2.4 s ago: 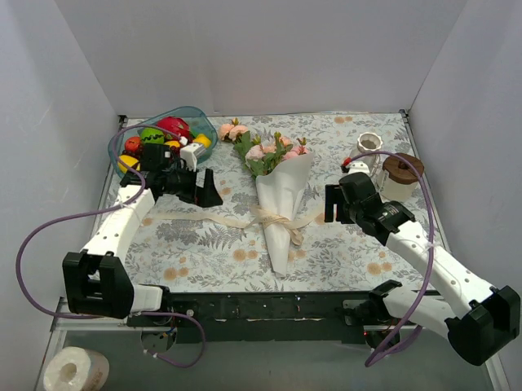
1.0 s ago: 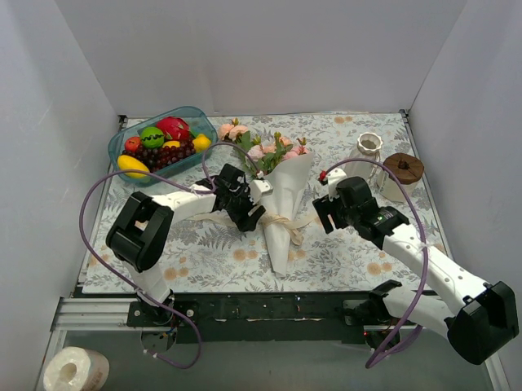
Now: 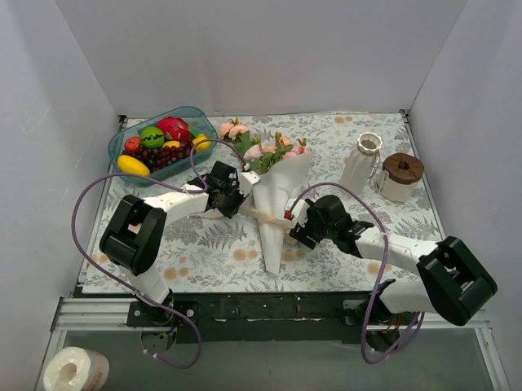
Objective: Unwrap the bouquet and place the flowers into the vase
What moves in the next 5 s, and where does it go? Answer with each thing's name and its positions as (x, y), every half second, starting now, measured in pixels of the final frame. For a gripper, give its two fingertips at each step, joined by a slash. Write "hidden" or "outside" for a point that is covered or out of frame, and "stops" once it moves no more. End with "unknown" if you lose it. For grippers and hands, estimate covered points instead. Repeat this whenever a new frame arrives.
cream ribbon: (254, 218) (253, 218) (253, 215) (249, 203) (257, 220) (264, 223) stops
robot's left gripper: (236, 211)/(236, 212) (235, 211)/(236, 212) (233, 206)/(234, 207) (201, 174)/(202, 174) (138, 175)/(167, 181) (197, 151)/(219, 166) (250, 172)/(263, 185) (255, 169)/(267, 182) (257, 167)/(267, 180) (260, 171)/(269, 182) (265, 177)/(268, 182)
robot's right gripper: (298, 235)/(307, 216) (290, 224)/(293, 216) (298, 207)/(298, 207) (337, 196)/(337, 196) (391, 197)/(396, 196) (367, 180)/(400, 177) (352, 179)/(380, 172) (343, 185)/(368, 176) (337, 188)/(359, 178) stops

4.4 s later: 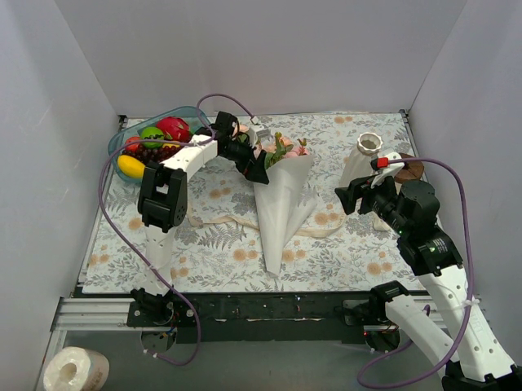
robot's left gripper: (260, 171)/(269, 183) (264, 179)/(268, 184) (267, 170)/(269, 172) (263, 171)/(269, 180) (262, 176)/(266, 183) (263, 180)/(263, 180) (274, 162)/(275, 163) (256, 164)/(268, 177) (245, 166)/(256, 176) (249, 174)/(258, 185) (253, 180)/(261, 190)

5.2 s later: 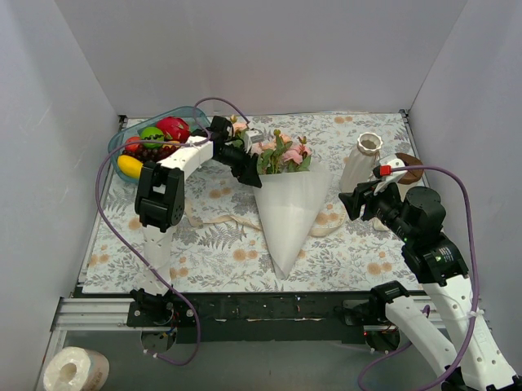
white wrapping paper: (290, 213) (289, 214) (289, 217) (299, 220) (304, 222) (304, 222) (304, 222) (304, 222) (304, 222) (301, 225) (294, 233)
robot's left gripper: (257, 179)/(262, 186) (258, 179)/(259, 181) (274, 178)/(274, 179) (309, 163)/(314, 177) (296, 152)/(309, 168) (282, 176)/(296, 191) (286, 180)/(290, 185) (279, 179)/(286, 189) (284, 180)/(290, 189) (285, 193)/(285, 194) (279, 187)/(279, 188)
robot's right gripper: (339, 193)/(357, 184) (339, 193)/(356, 184) (340, 194)/(358, 185) (347, 189)/(370, 178) (358, 179)/(384, 167) (353, 183)/(379, 171) (346, 180)/(369, 168) (347, 182)/(369, 170) (345, 184)/(367, 173) stops

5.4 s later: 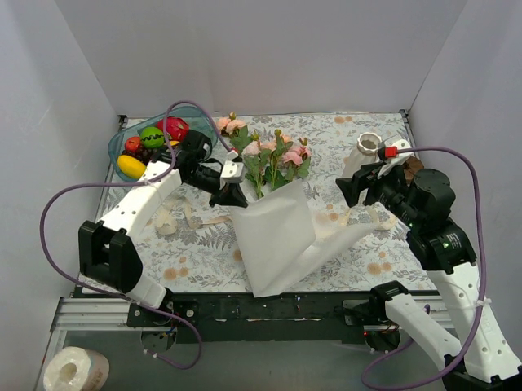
white wrapping paper: (287, 240) (277, 246) (267, 251) (263, 253) (263, 253) (263, 253) (263, 253) (255, 255) (248, 257) (243, 259) (242, 259)
robot's left gripper: (248, 205)/(248, 207) (224, 201)/(224, 203) (202, 203)/(203, 206) (198, 202)/(199, 206) (192, 188)/(195, 192) (192, 187)/(194, 191) (191, 187)/(194, 191) (183, 159)/(187, 162) (163, 134)/(171, 136) (159, 134)/(167, 135) (163, 146)/(171, 147)
robot's right gripper: (337, 178)/(360, 166) (319, 187)/(338, 177) (283, 210)/(299, 194) (269, 230)/(279, 218) (264, 238)/(273, 228) (264, 235)/(273, 225) (264, 232)/(266, 231) (226, 220)/(226, 220) (191, 247)/(202, 227) (250, 187)/(262, 180) (260, 195)/(272, 190)

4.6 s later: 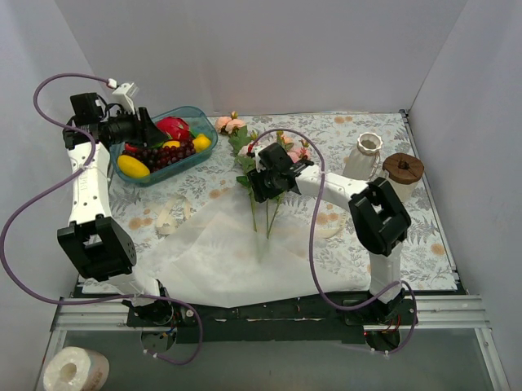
peach-orange flower stem: (272, 172) (271, 172) (269, 170) (278, 144) (349, 66) (392, 50) (397, 54) (381, 82) (360, 116) (355, 125) (355, 125)
robot's left gripper: (159, 135)/(167, 136) (164, 149)/(171, 149) (164, 151)/(172, 153) stops
robot's right gripper: (256, 198)/(267, 192) (260, 195)/(272, 190) (266, 192)/(267, 192) (260, 157)/(260, 157) (334, 72)/(334, 72) (382, 67)/(382, 67) (381, 82)/(381, 82) (355, 105)/(386, 103) (360, 111)/(393, 107) (349, 117)/(379, 104) (276, 183)/(300, 176)

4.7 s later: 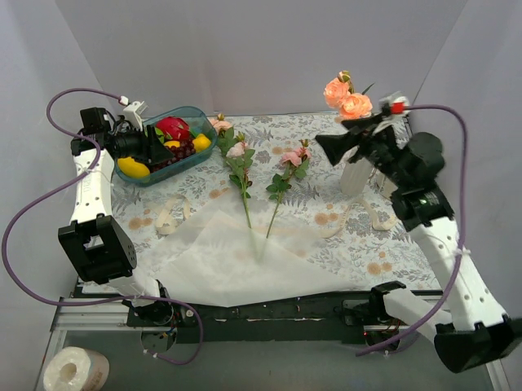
pink rose stem: (287, 180) (287, 180) (287, 180) (283, 179) (277, 164) (261, 95) (306, 74) (363, 64) (417, 54) (402, 75) (388, 95)
robot's right gripper: (316, 135)/(340, 122) (280, 193)/(305, 190) (277, 199)/(296, 198) (280, 193)/(283, 193) (279, 179)/(279, 179) (260, 116)/(260, 116) (376, 60)/(376, 60) (421, 68)/(421, 68) (405, 74)/(405, 74) (384, 90)/(402, 92) (378, 97)/(415, 102)

